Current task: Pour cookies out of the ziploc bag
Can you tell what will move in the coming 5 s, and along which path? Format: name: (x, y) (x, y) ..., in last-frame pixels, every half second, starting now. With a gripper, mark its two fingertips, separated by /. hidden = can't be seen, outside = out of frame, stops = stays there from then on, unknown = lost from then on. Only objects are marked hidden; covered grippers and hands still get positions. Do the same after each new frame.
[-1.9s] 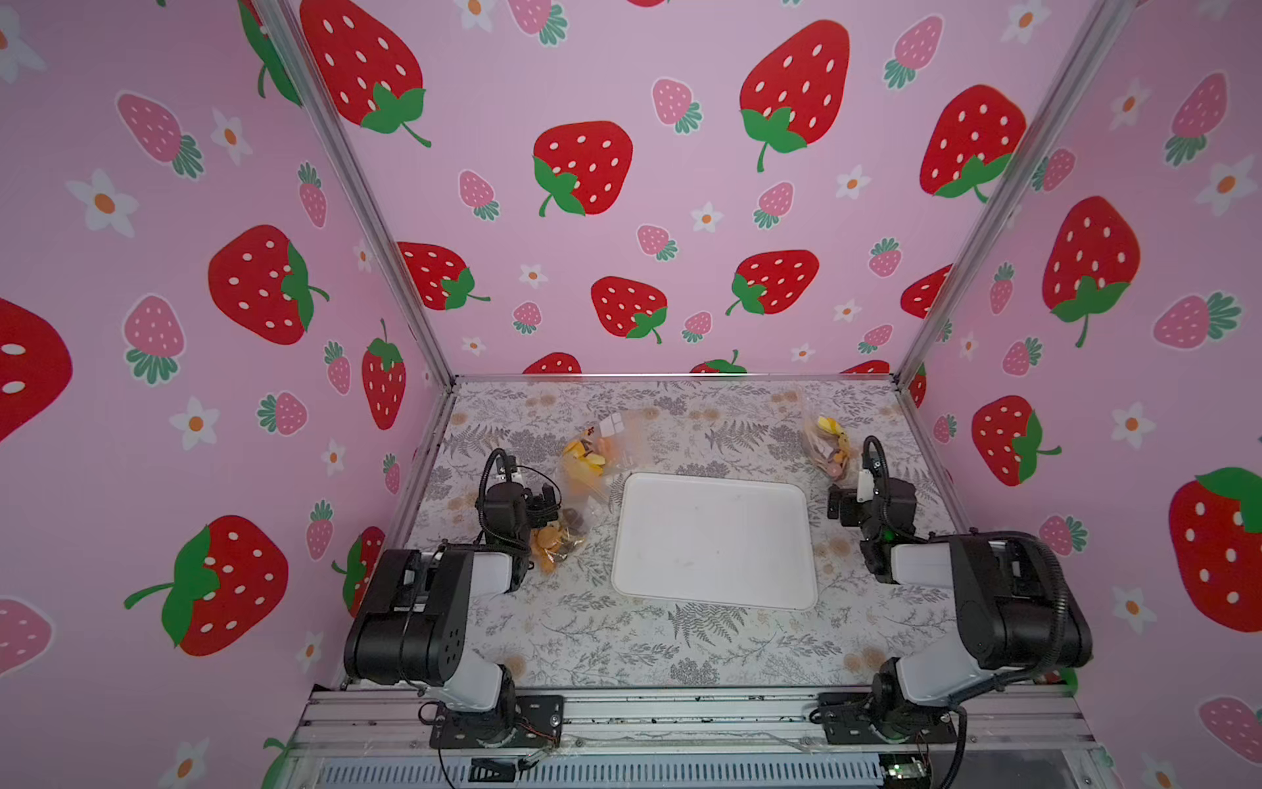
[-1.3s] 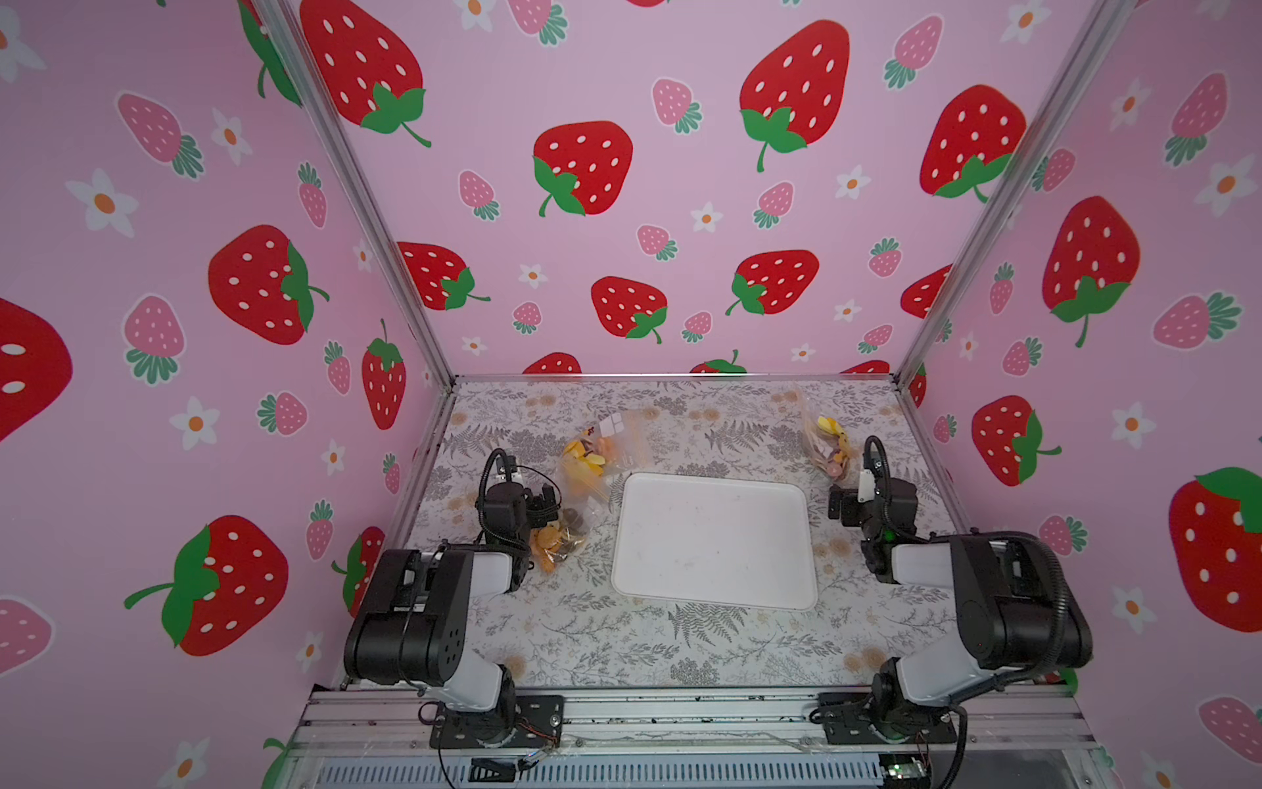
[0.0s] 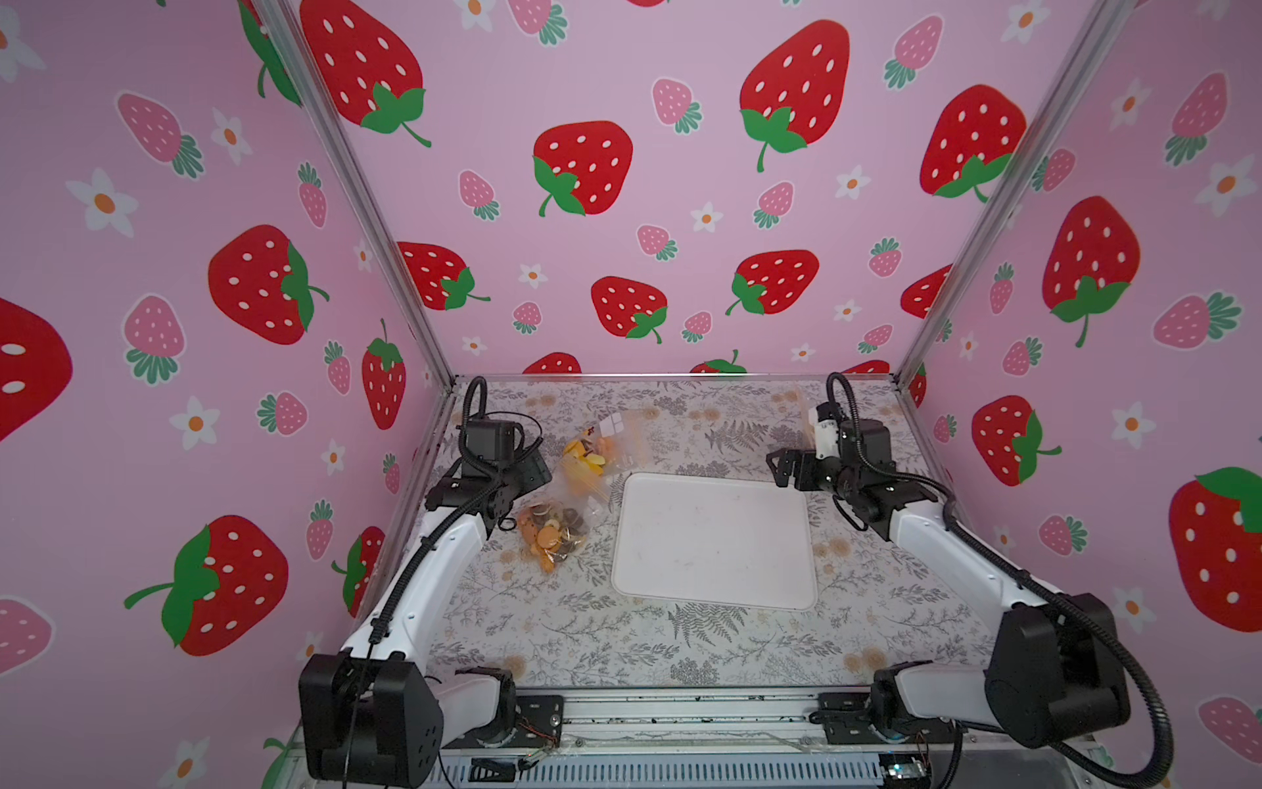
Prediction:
clear ziploc bag of orange and dark cookies: (558, 531) (558, 531) (558, 531) (558, 531) (570, 540) (589, 550) stops
robot's left gripper: (499, 482)/(537, 463) (559, 516)/(596, 504) (575, 491)/(606, 479) (582, 488)/(587, 486) (592, 502)/(593, 502) (633, 542)/(656, 538) (616, 535)/(654, 530) (614, 535)/(647, 532) (615, 532)/(648, 529) (617, 538)/(646, 535) (575, 528)/(622, 521)
robot's right gripper: (770, 457)/(812, 457) (750, 483)/(786, 487) (754, 496)/(792, 499) (756, 499)/(794, 503) (755, 500)/(793, 504) (734, 519)/(768, 521) (724, 522)/(754, 524) (714, 532)/(745, 533) (704, 526)/(731, 527) (692, 524)/(715, 525) (676, 522)/(698, 523)

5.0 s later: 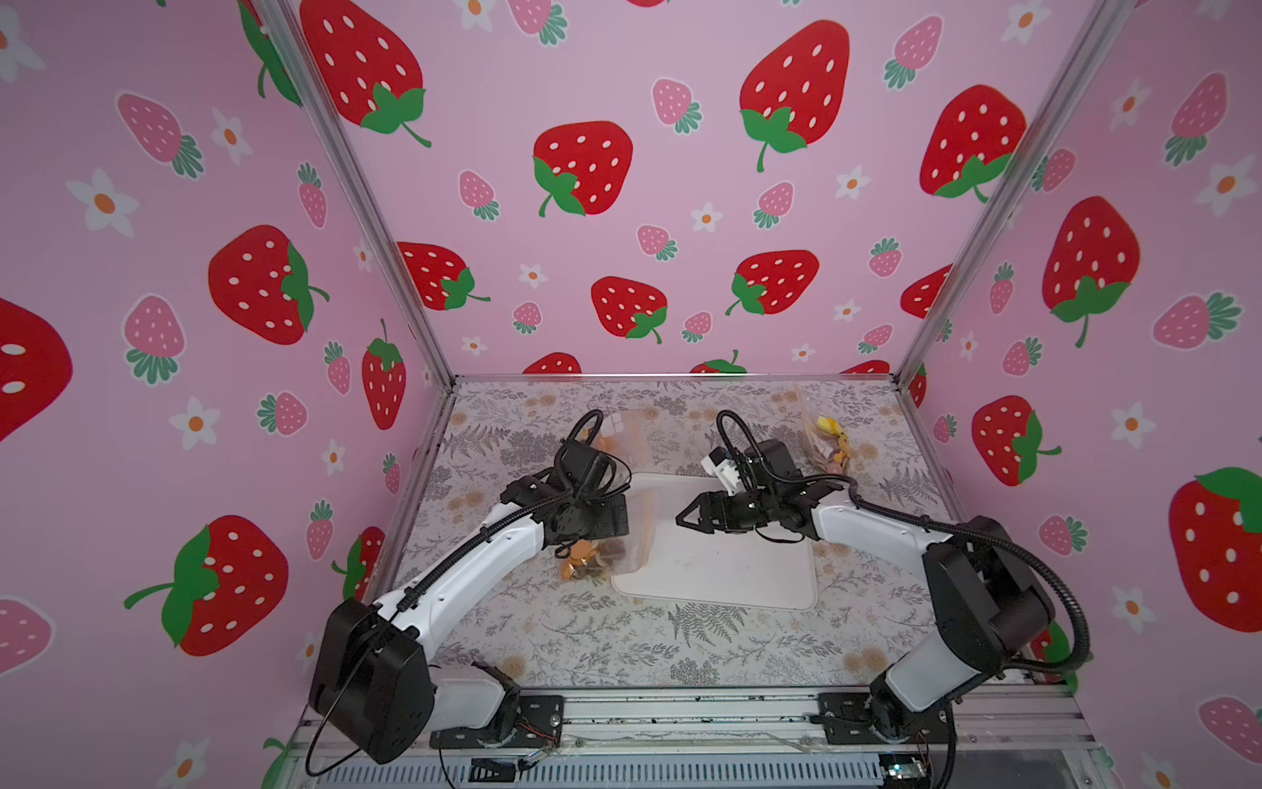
robot's left gripper: (575, 528)/(622, 521) (569, 520)/(617, 532) (580, 527)/(616, 561) (590, 539)/(616, 582) (583, 526)/(607, 559) (600, 523)/(607, 532) (613, 536)/(613, 537) (582, 518)/(627, 545) (628, 503)/(664, 508) (619, 508)/(651, 507) (626, 513)/(648, 512)
robot's right gripper: (676, 522)/(698, 523) (647, 521)/(659, 524) (648, 518)/(653, 519) (652, 518)/(656, 519) (654, 520)/(658, 521) (652, 515)/(659, 517) (656, 506)/(666, 510) (649, 494)/(661, 499) (683, 505)/(697, 510) stops

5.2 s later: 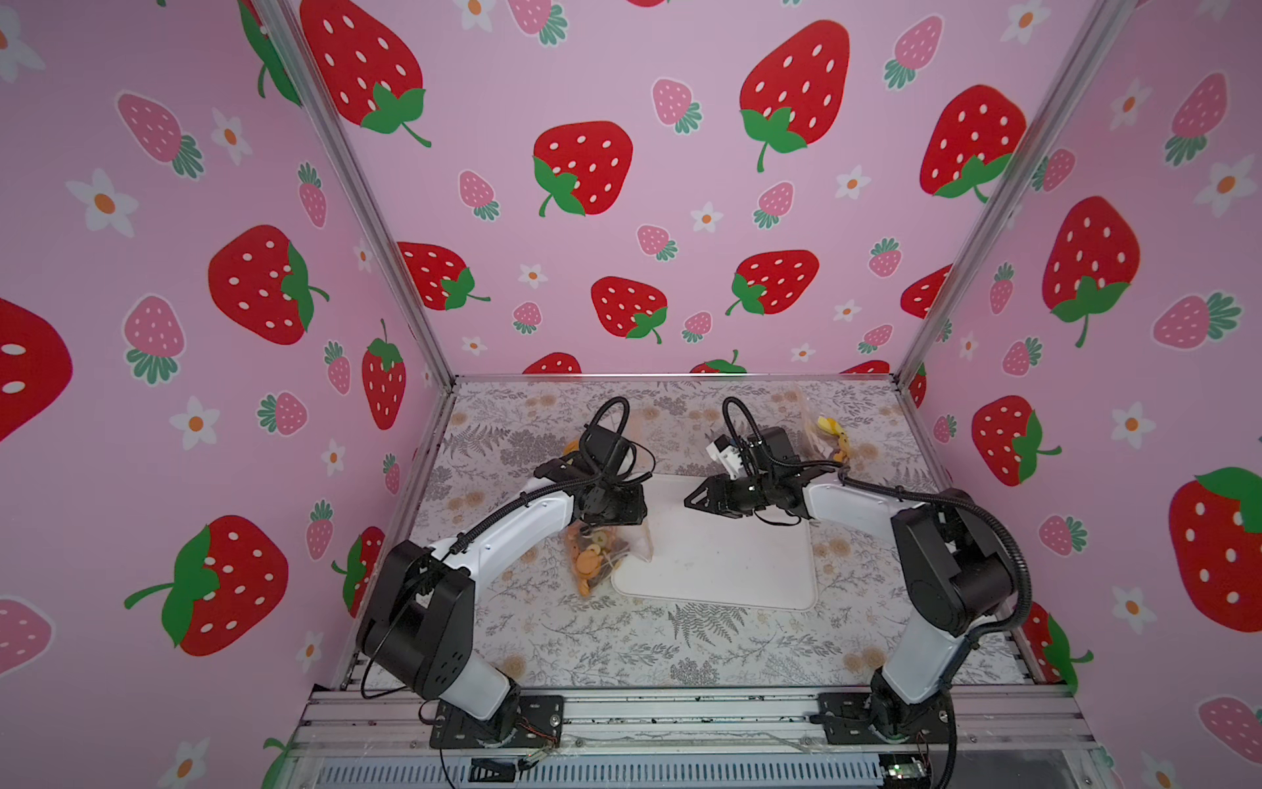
robot's left gripper: (626, 514)/(646, 513) (627, 516)/(642, 516) (624, 524)/(644, 523) (622, 523)/(645, 522) (609, 531)/(628, 530) stops
robot's right gripper: (684, 503)/(696, 507) (672, 500)/(684, 502) (665, 507)/(678, 510) (656, 509)/(667, 513) (645, 519)/(656, 522) (641, 519)/(645, 520) (645, 524)/(654, 527) (656, 512)/(665, 516) (653, 516)/(661, 520) (652, 520)/(659, 523) (649, 527)/(654, 529)

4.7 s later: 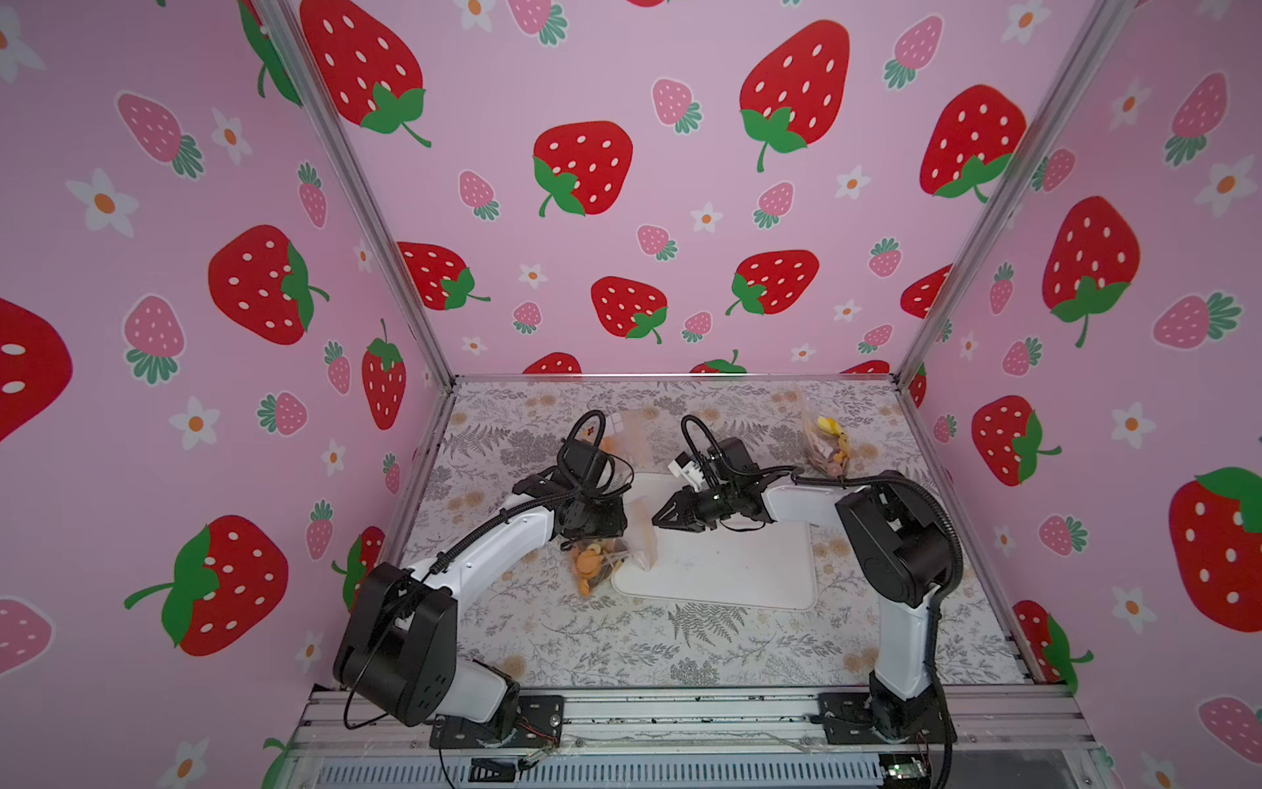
robot's left gripper: (605, 526)/(626, 524) (605, 526)/(626, 524) (621, 526)/(644, 523) (633, 531)/(654, 529) (641, 525)/(655, 523) stops

